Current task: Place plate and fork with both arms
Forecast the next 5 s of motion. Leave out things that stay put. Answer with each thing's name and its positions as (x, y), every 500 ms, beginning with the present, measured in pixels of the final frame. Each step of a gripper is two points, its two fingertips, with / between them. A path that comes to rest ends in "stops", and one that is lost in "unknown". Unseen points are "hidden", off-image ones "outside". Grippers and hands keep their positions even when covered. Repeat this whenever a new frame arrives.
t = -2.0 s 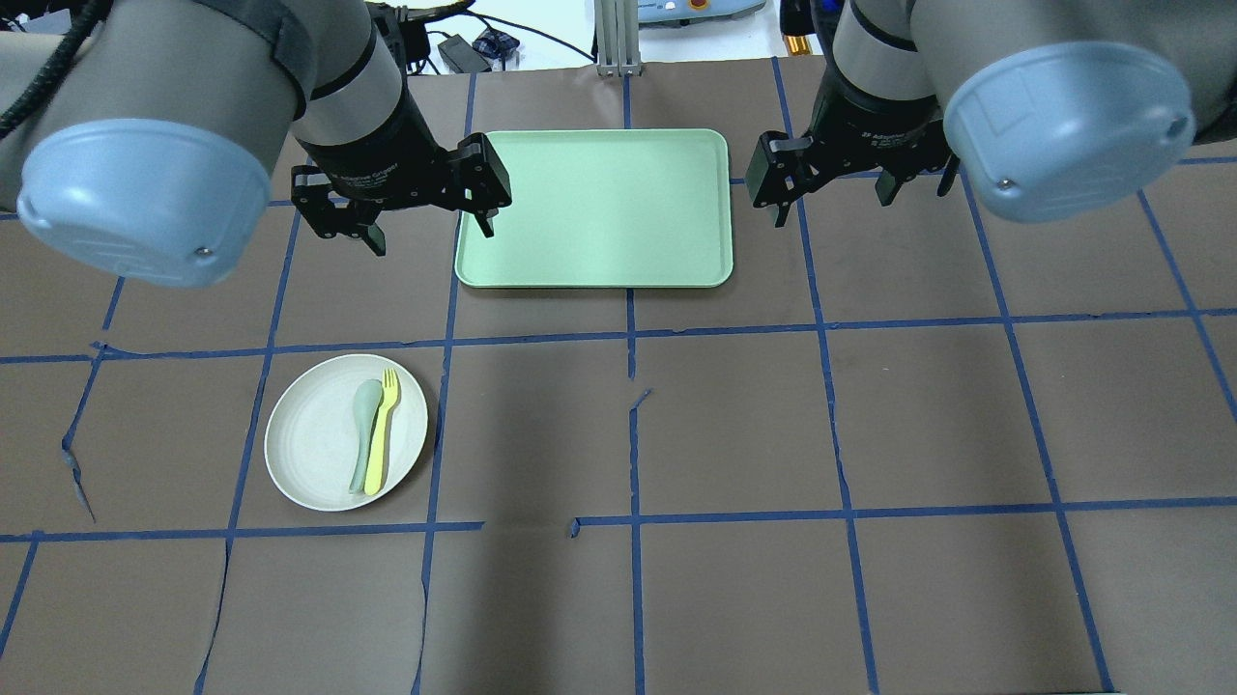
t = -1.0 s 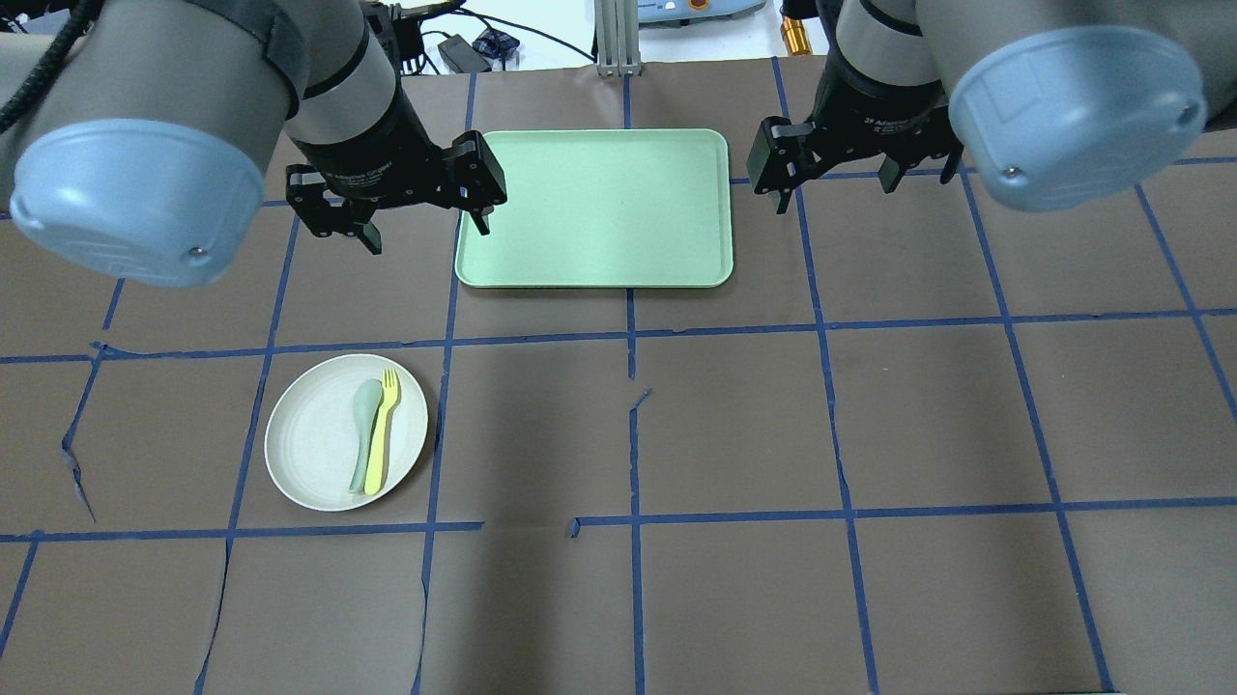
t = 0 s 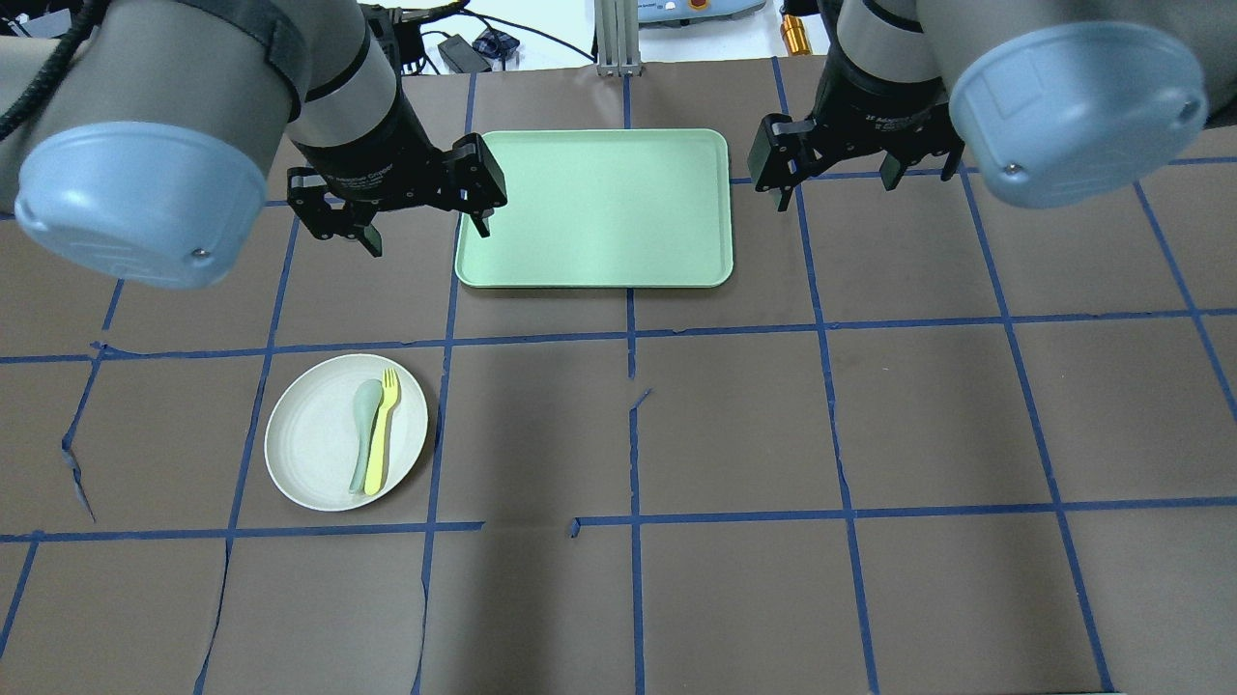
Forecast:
white round plate: (346, 432) (346, 432) (346, 432) (346, 432) (346, 432) (346, 430) (345, 425) (356, 382) (409, 261) (527, 189) (580, 183)
yellow plastic fork: (381, 430) (381, 430) (381, 430) (381, 430) (381, 430) (380, 429) (380, 424) (390, 382) (442, 264) (552, 195) (602, 187)
pale green spoon: (365, 429) (365, 429) (365, 429) (365, 429) (365, 429) (365, 427) (363, 422) (372, 383) (422, 271) (531, 200) (583, 193)
robot's left gripper: (381, 246)/(479, 227) (381, 248)/(478, 230) (376, 242)/(474, 236) (305, 301)/(393, 297) (211, 403)/(279, 396) (226, 441)/(282, 431) (268, 447)/(289, 442) (264, 401)/(268, 401) (336, 264)/(338, 263) (477, 188)/(479, 187) (512, 186)/(524, 182)

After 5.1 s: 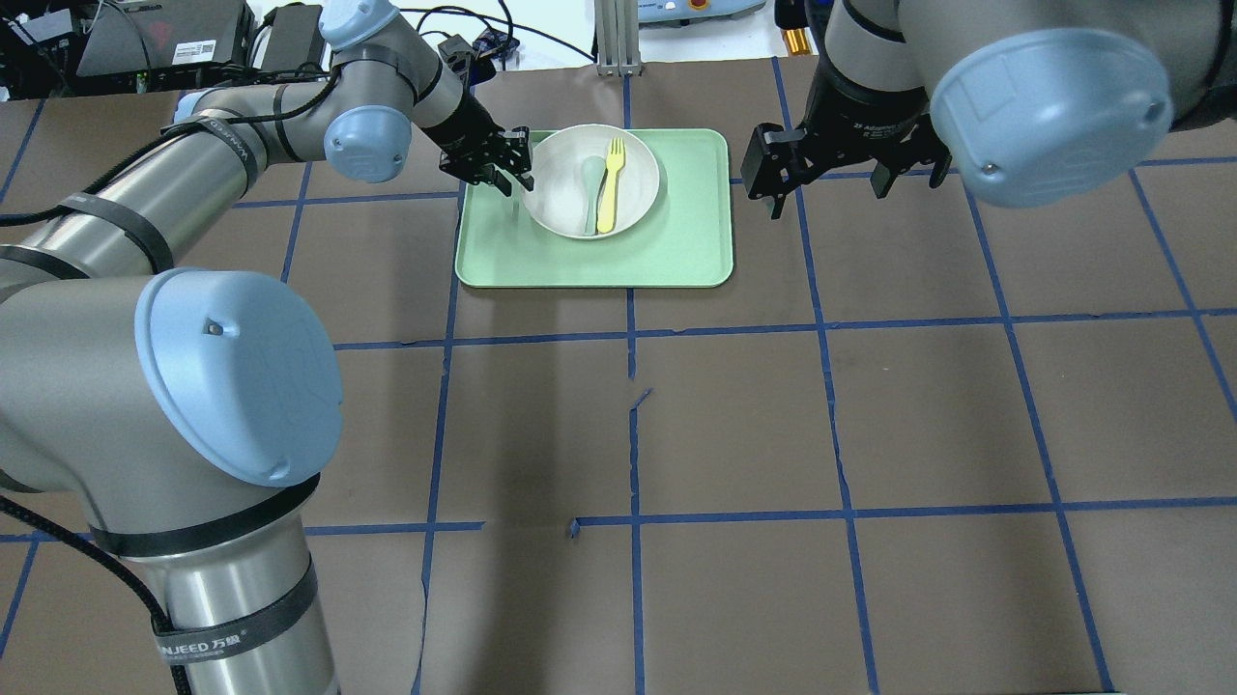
robot's left gripper: (507, 187)/(525, 183) (428, 186)/(488, 178) (342, 214)/(428, 202) (308, 282)/(408, 269) (319, 313)/(419, 298) (322, 309)/(421, 293) stops
robot's right gripper: (776, 208)/(872, 191) (776, 209)/(872, 191) (776, 208)/(872, 191) (774, 203)/(870, 187) (768, 173)/(866, 164) (705, 171)/(788, 170) (624, 163)/(691, 165) (603, 165)/(652, 168) (600, 183)/(636, 186) (601, 195)/(633, 197) (598, 197)/(626, 200)

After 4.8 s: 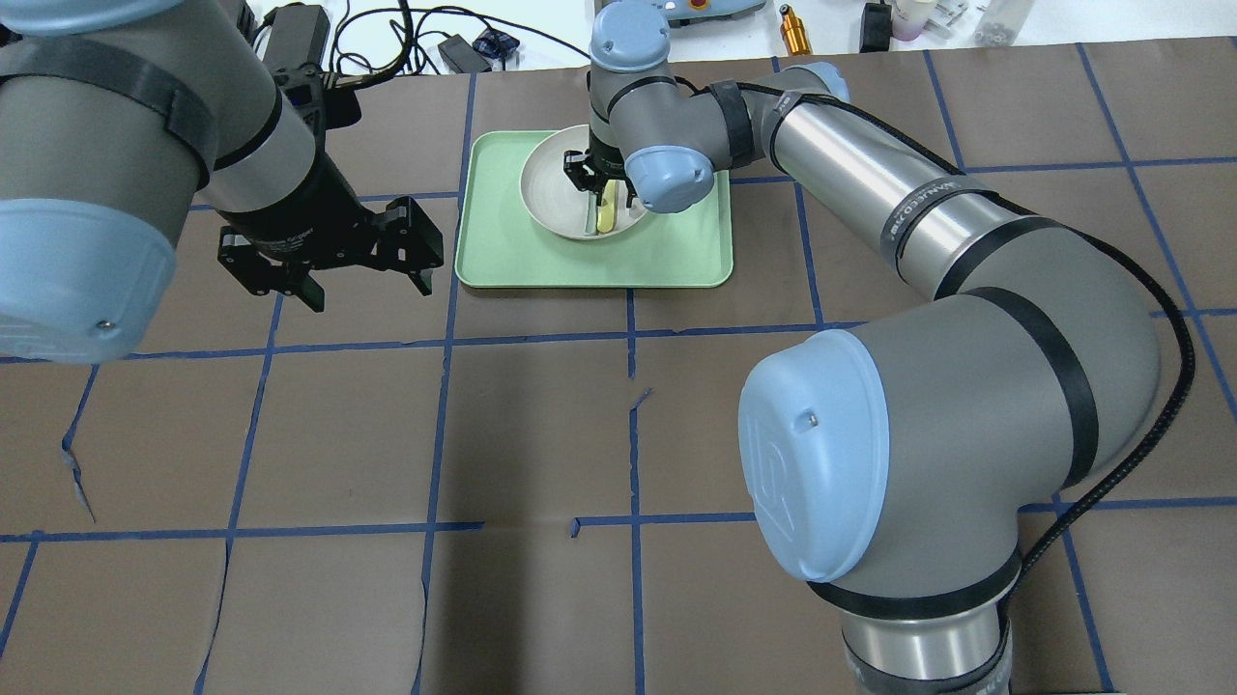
yellow plastic fork: (611, 185) (611, 185) (611, 185) (612, 185) (614, 183) (616, 181) (627, 174) (679, 169) (694, 193) stops
robot's right gripper: (601, 197)/(630, 199) (596, 199)/(623, 201) (597, 201)/(623, 202) (598, 199)/(625, 200) (603, 205)/(628, 206) (608, 208)/(625, 209) (612, 195)/(627, 195) (674, 195)/(689, 193) (690, 221)/(706, 218) (689, 189)/(749, 178) (786, 176)/(879, 165)

